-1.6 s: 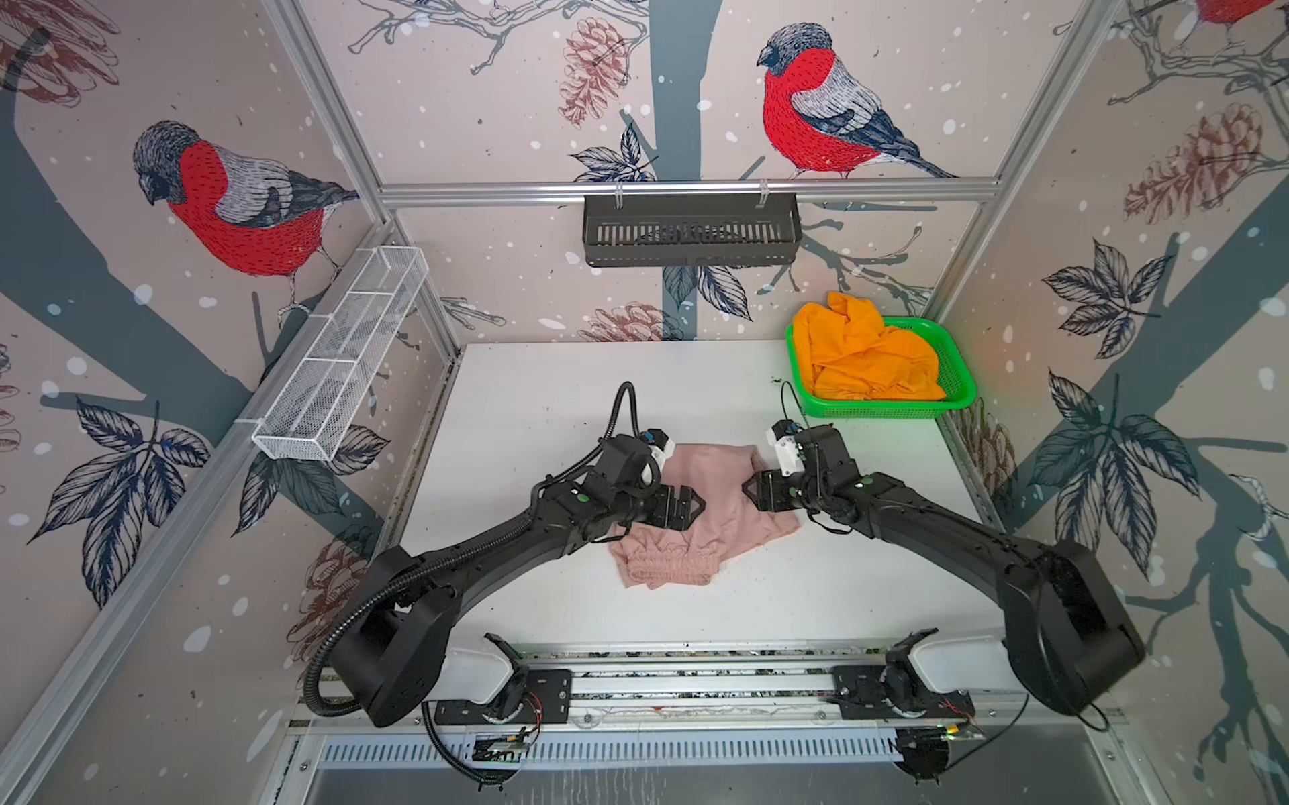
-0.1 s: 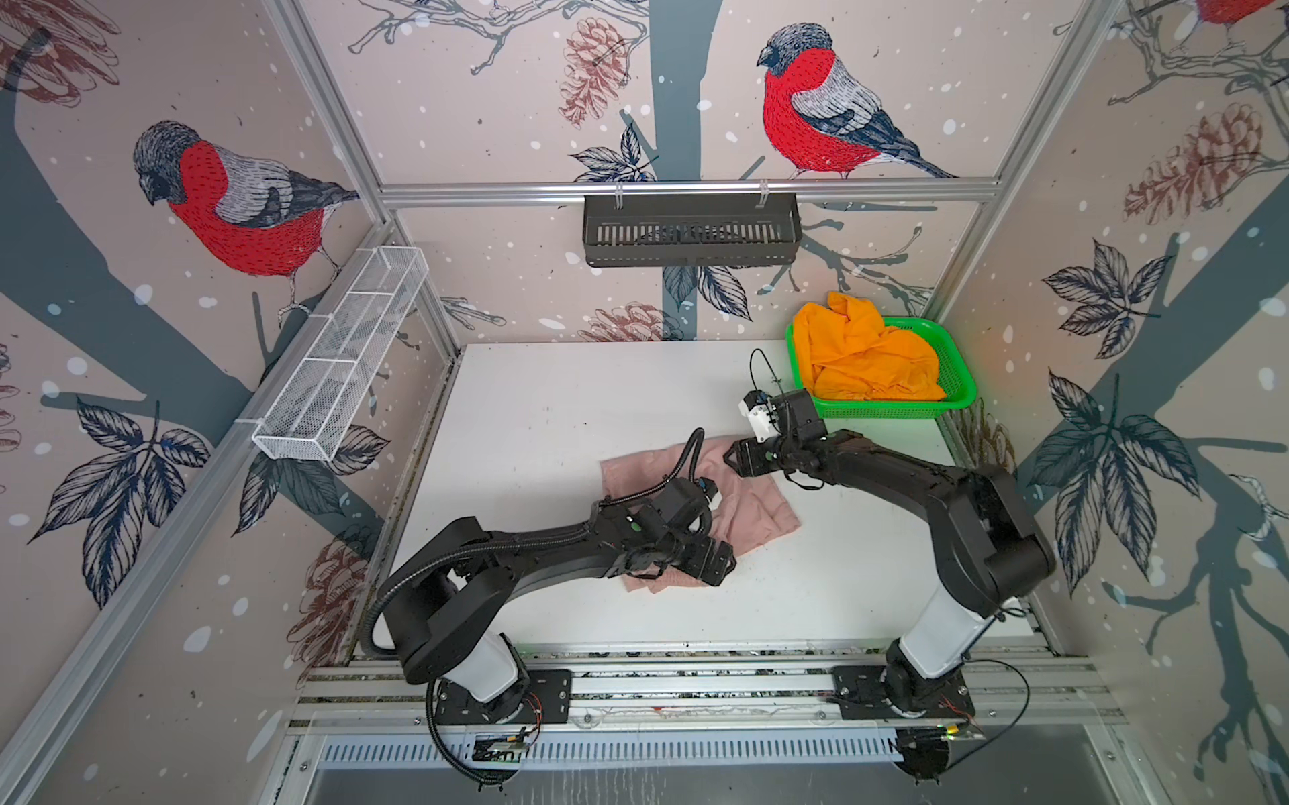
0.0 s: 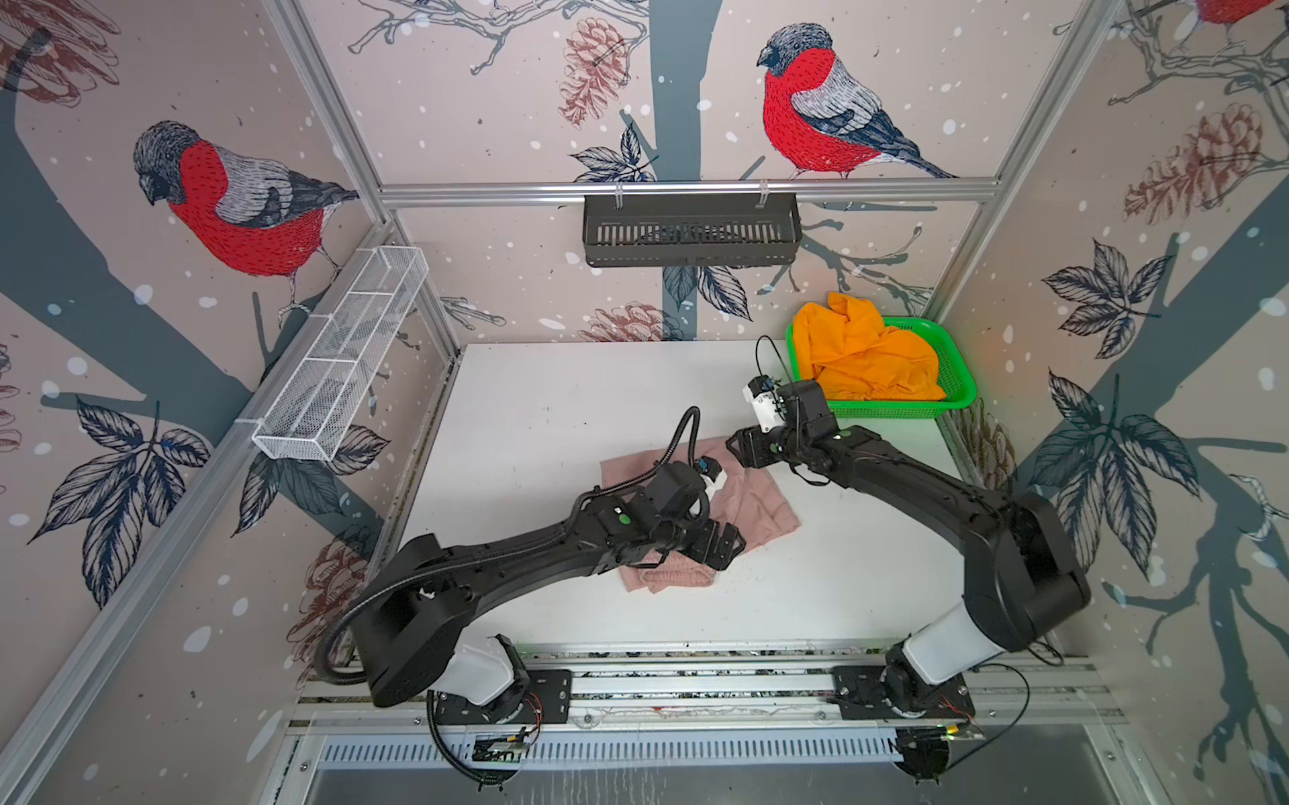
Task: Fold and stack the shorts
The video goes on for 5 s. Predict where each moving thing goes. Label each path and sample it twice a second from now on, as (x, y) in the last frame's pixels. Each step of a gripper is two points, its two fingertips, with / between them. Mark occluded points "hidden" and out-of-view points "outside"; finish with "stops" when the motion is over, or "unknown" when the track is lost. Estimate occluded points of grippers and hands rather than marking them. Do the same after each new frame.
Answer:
pink shorts: (693, 513) (693, 513) (693, 513) (693, 513) (693, 512) (691, 501) (619, 438) (569, 406) (560, 417) (559, 415) (554, 407)
robot's left gripper: (701, 525)/(744, 546) (649, 512)/(667, 515) (657, 536)/(658, 536) (623, 485)/(632, 486) (671, 501)/(717, 501) (671, 514)/(717, 514) (594, 452)/(636, 451) (547, 411)/(587, 415) (531, 426)/(575, 426) (538, 467)/(581, 454) (520, 446)/(563, 437)
robot's right gripper: (728, 444)/(752, 437) (702, 505)/(711, 499) (714, 532)/(725, 527) (726, 489)/(755, 479) (773, 479)/(808, 477) (773, 494)/(806, 493) (766, 495)/(798, 494) (757, 482)/(787, 483) (739, 460)/(769, 458) (726, 462)/(755, 458) (730, 455)/(759, 451)

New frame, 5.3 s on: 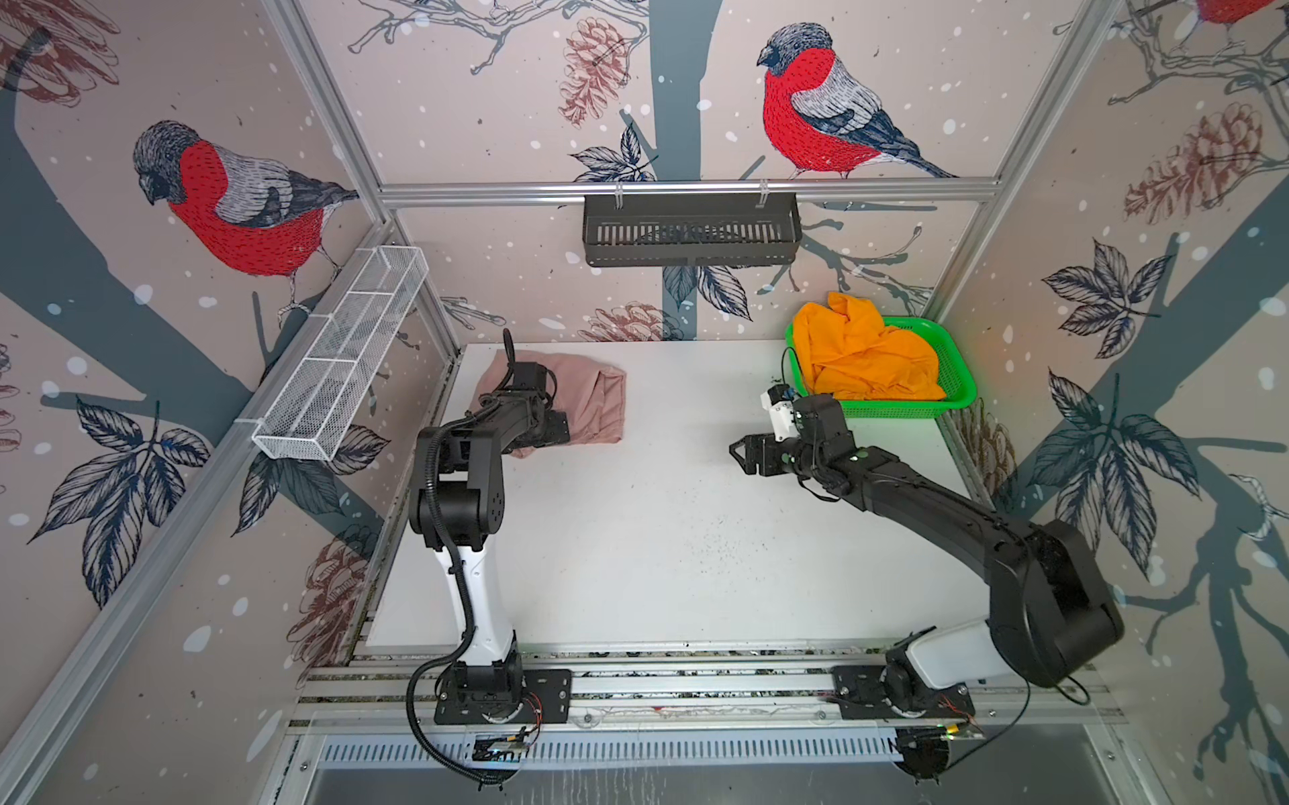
robot's left gripper: (516, 443)/(558, 436) (516, 411)/(559, 402) (590, 370)/(591, 370) (600, 370)/(601, 370) (609, 385)/(610, 385) (574, 373)/(612, 369) (566, 405)/(606, 399) (555, 409)/(597, 404) (552, 414)/(595, 409) stops
robot's right gripper: (732, 449)/(762, 445) (741, 444)/(770, 441) (754, 439)/(771, 437) (751, 438)/(767, 436) (753, 443)/(773, 442) (793, 409)/(826, 407) (840, 366)/(881, 373) (853, 338)/(892, 347) (837, 344)/(876, 350) (841, 368)/(871, 370) (860, 347)/(861, 347)

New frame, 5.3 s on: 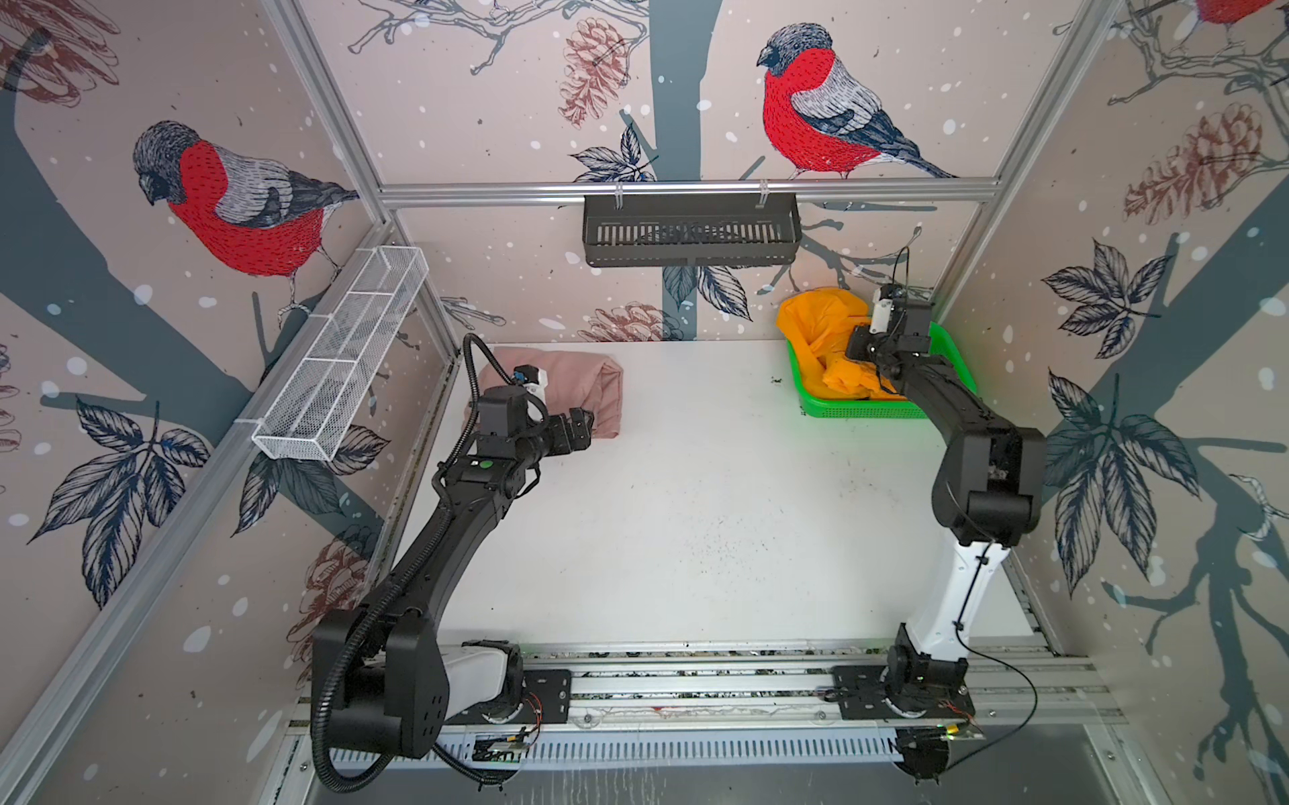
pink shorts: (548, 396) (548, 396) (548, 396) (545, 396) (538, 394) (520, 394) stops
orange shorts: (848, 346) (801, 348) (719, 376) (704, 466) (704, 475) (700, 478) (707, 485) (706, 483) (706, 481) (698, 471) (673, 458)
robot's left gripper: (548, 421)/(592, 416) (547, 427)/(591, 422) (543, 420)/(587, 412) (550, 406)/(593, 401) (549, 409)/(589, 408) (528, 402)/(570, 401) (617, 400)/(661, 407) (752, 484)/(785, 530) (773, 527)/(794, 576) (761, 529)/(770, 548) (745, 462)/(747, 464)
robot's right gripper: (859, 330)/(860, 330) (836, 300)/(837, 300) (757, 343)/(758, 342) (745, 448)/(745, 448) (738, 468)/(739, 468) (725, 468)/(742, 461) (805, 441)/(830, 446) (857, 437)/(879, 447) (873, 448)/(893, 459) (873, 453)/(894, 463) (826, 454)/(850, 456)

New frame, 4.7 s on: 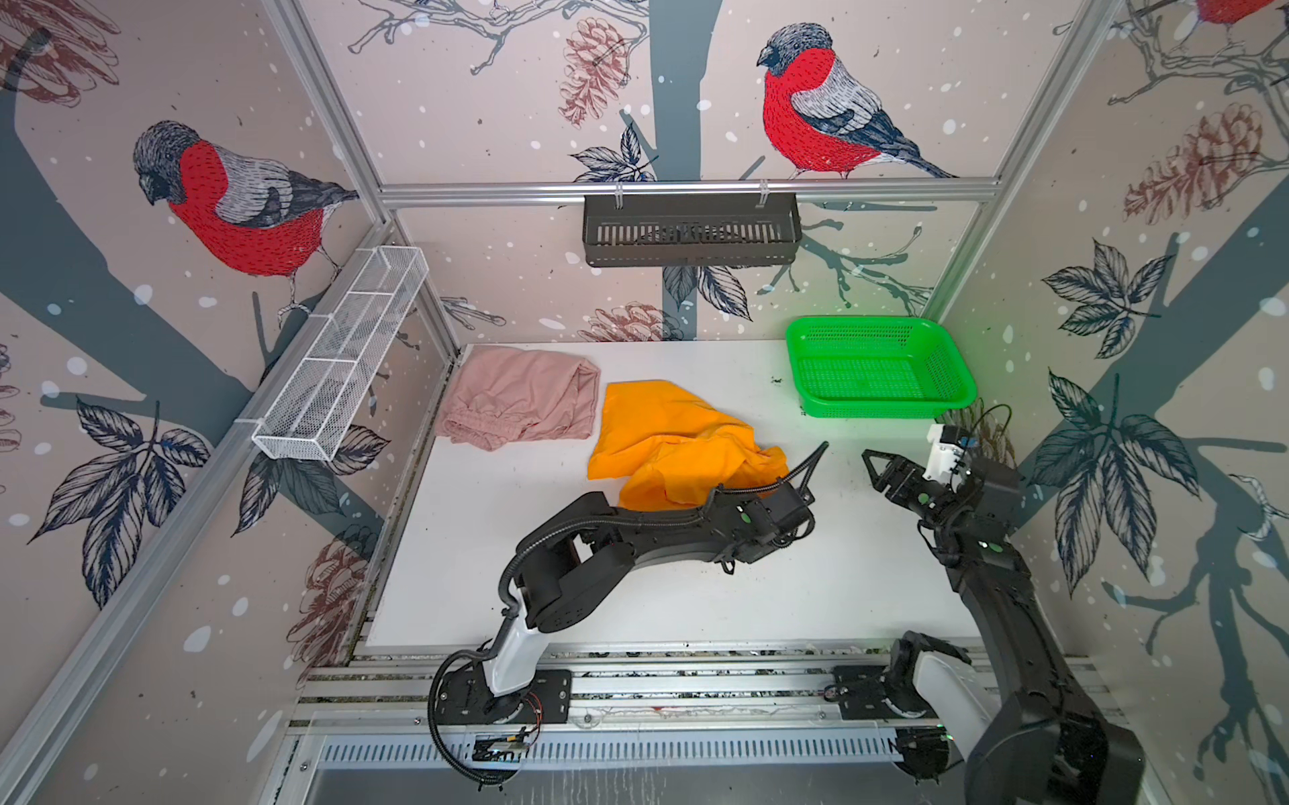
orange shorts: (683, 455) (667, 461) (634, 451) (628, 449) (624, 453) (620, 443) (646, 414) (672, 400) (690, 430) (689, 478) (681, 468)
robot's left gripper: (752, 518)/(753, 519) (694, 418)/(697, 419) (649, 382)/(652, 382) (636, 377)/(638, 378) (624, 384)/(626, 385) (599, 384)/(602, 384) (593, 356)/(595, 357) (587, 330)/(590, 331) (554, 314)/(557, 316) (599, 343)/(601, 343) (600, 344)/(603, 345)
robot's right gripper: (865, 454)/(886, 463) (801, 459)/(824, 451) (710, 533)/(734, 512) (674, 504)/(706, 482) (667, 475)/(697, 458) (714, 414)/(715, 413) (760, 353)/(761, 352) (804, 337)/(805, 335) (871, 362)/(872, 360) (790, 357)/(792, 356) (759, 345)/(760, 344)

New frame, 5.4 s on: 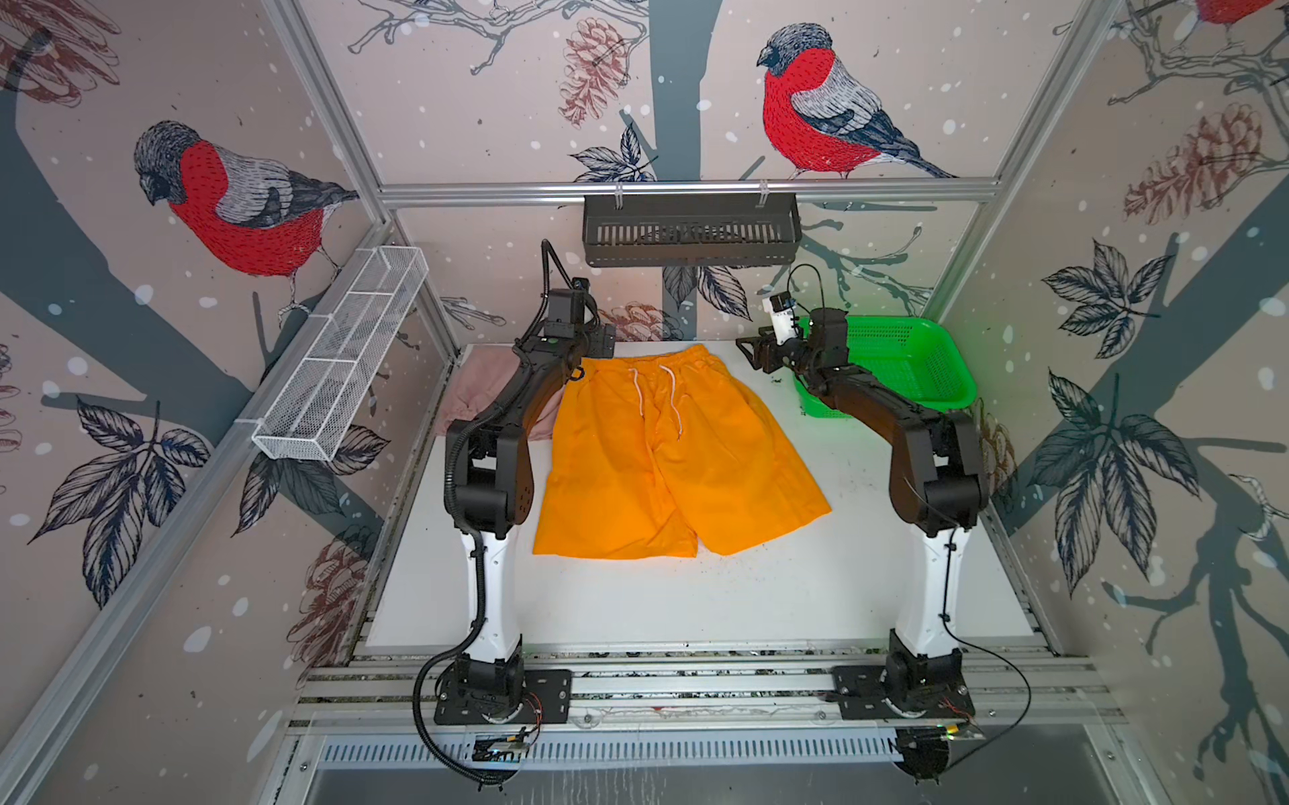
orange shorts: (669, 461) (669, 461) (669, 461) (691, 471) (701, 477) stops
robot's left gripper: (565, 328)/(608, 333) (552, 444)/(598, 437) (550, 469)/(594, 455) (554, 493)/(597, 478) (526, 437)/(574, 422) (517, 414)/(568, 402) (581, 397)/(626, 402) (615, 358)/(646, 375) (604, 389)/(630, 406) (611, 386)/(613, 387) (596, 386)/(609, 391)
robot's right gripper: (740, 340)/(760, 330) (714, 457)/(740, 446) (664, 522)/(700, 503) (711, 541)/(748, 527) (652, 504)/(686, 485) (621, 566)/(640, 541) (691, 561)/(710, 542) (716, 547)/(734, 531) (722, 540)/(741, 526) (727, 535)/(750, 526) (725, 551)/(755, 539)

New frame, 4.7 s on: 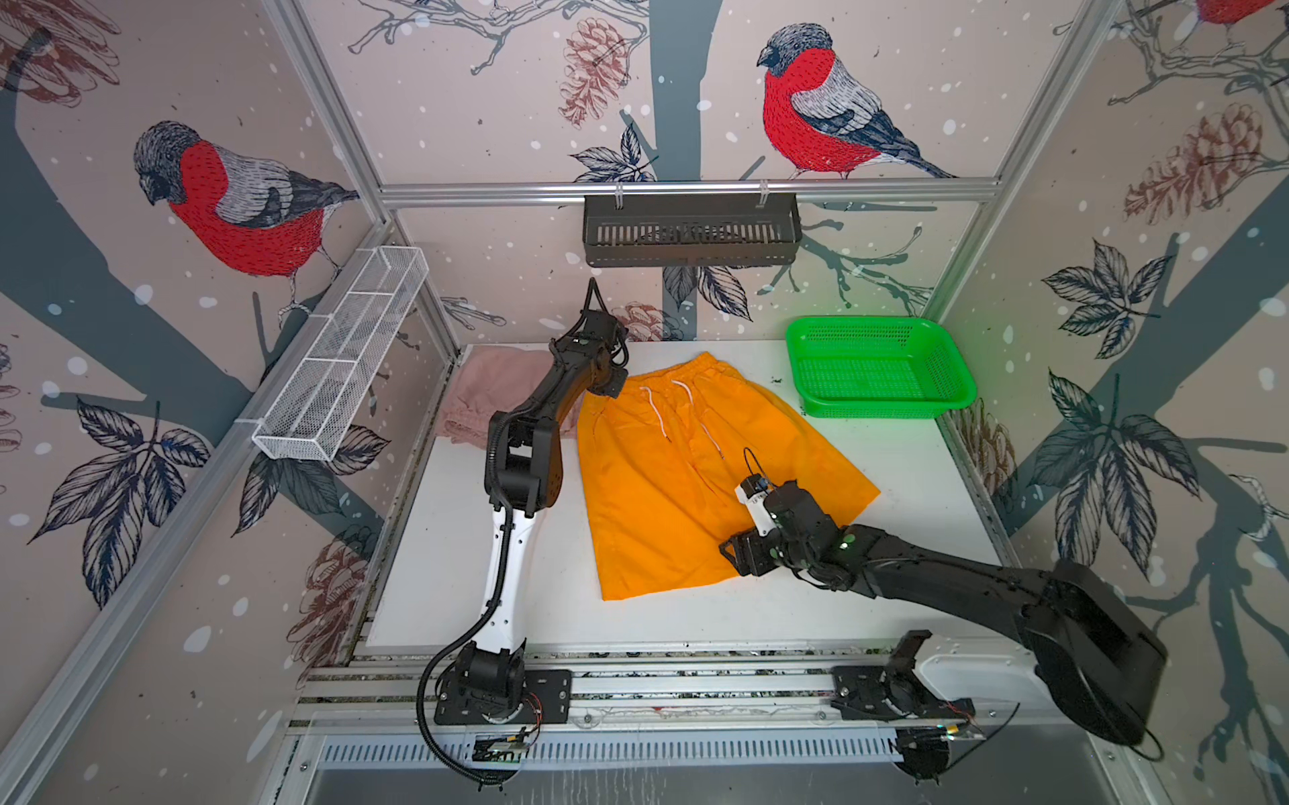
orange shorts: (707, 479) (707, 479) (707, 479) (701, 477) (691, 478) (680, 480) (673, 481) (673, 481) (666, 480) (658, 475) (658, 471)
robot's left gripper: (607, 384)/(609, 384) (583, 380)/(620, 392) (594, 393)/(599, 394) (586, 384)/(587, 384) (537, 421)/(539, 420) (502, 431)/(551, 417) (546, 409)/(590, 404) (580, 383)/(616, 388) (599, 399)/(601, 399) (574, 390)/(577, 390) (580, 392)/(600, 393)
robot's right gripper: (721, 546)/(747, 536) (726, 553)/(756, 541) (726, 554)/(756, 543) (733, 541)/(764, 533) (719, 492)/(749, 482) (738, 500)/(770, 490) (754, 531)/(779, 527) (757, 535)/(780, 532) (757, 532)/(779, 530) (755, 495)/(772, 494) (750, 466)/(776, 464)

